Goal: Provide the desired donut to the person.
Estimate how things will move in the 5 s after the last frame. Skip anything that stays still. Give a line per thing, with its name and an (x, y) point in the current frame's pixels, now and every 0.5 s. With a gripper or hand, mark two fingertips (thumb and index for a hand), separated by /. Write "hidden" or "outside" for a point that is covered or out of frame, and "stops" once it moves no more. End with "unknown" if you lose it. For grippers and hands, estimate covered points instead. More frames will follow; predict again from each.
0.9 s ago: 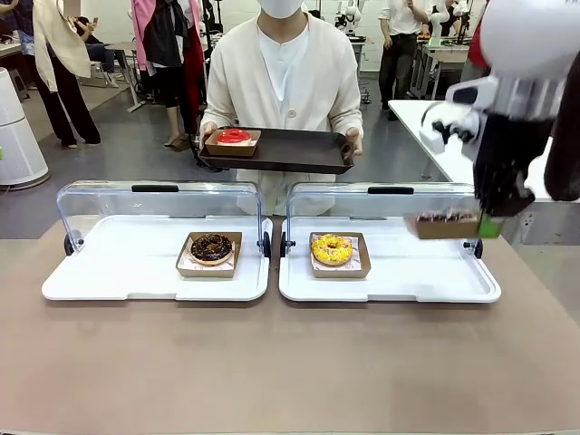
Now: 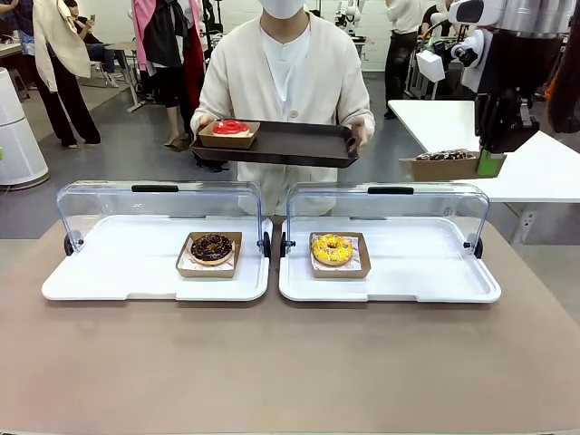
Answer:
boxed chocolate donut with white sprinkles: (444, 166) (444, 166) (444, 166) (435, 144) (375, 101) (319, 121) (310, 147) (307, 156) stops
boxed red glazed donut: (229, 133) (216, 145) (215, 153) (214, 152) (213, 153) (213, 154) stops
black serving tray: (275, 143) (270, 155) (270, 163) stops
hand on the left: (208, 121)/(198, 139) (191, 128)/(179, 145) (185, 135)/(176, 155) (184, 135)/(175, 154) (183, 136)/(174, 155) (182, 137)/(174, 156) (182, 137)/(174, 156) (181, 138)/(172, 156) stops
hand on the right: (354, 128)/(354, 148) (357, 128)/(364, 160) (362, 135)/(365, 167) (363, 135)/(365, 166) (363, 136)/(364, 166) (362, 136)/(364, 167) (362, 137)/(364, 167) (359, 139)/(362, 168) stops
robot's right gripper: (485, 173)/(486, 174) (486, 173)/(487, 174) (486, 174)/(486, 174) (481, 161)/(482, 162) (408, 92)/(408, 93) (342, 127)/(343, 128) (330, 157)/(330, 157) (329, 156)/(333, 172) (329, 155)/(333, 172) (328, 151)/(333, 172) (333, 153)/(341, 173)

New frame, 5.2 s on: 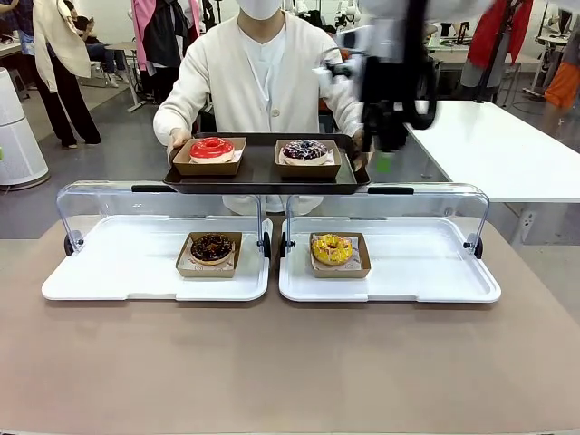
boxed chocolate donut with white sprinkles: (307, 158) (320, 140) (366, 133) (396, 125) (427, 117) (450, 119) (469, 127) (488, 136) (488, 144) stops
boxed red glazed donut: (210, 155) (231, 140) (292, 138) (356, 137) (419, 135) (462, 139) (490, 147) (510, 156) (513, 165) stops
black serving tray: (267, 163) (285, 146) (340, 140) (384, 135) (427, 130) (459, 132) (481, 138) (500, 147) (502, 155) stops
hand on the left: (179, 140)/(170, 159) (204, 125)/(198, 146) (262, 130)/(265, 150) (340, 134)/(342, 150) (417, 137)/(420, 150) (468, 143)/(471, 154) (500, 152)/(502, 161) (522, 163)/(523, 172) (525, 172)/(525, 181) stops
hand on the right: (356, 138)/(358, 167) (362, 122)/(366, 147) (389, 114)/(402, 135) (396, 109)/(412, 122) (402, 103)/(422, 109) (415, 105)/(435, 107) (433, 113)/(452, 114) (450, 122)/(468, 124) (452, 129)/(469, 131) stops
robot's right gripper: (362, 153)/(374, 171) (496, 189)/(519, 214) (502, 197)/(527, 224) (509, 180)/(533, 204) outside outside outside stops

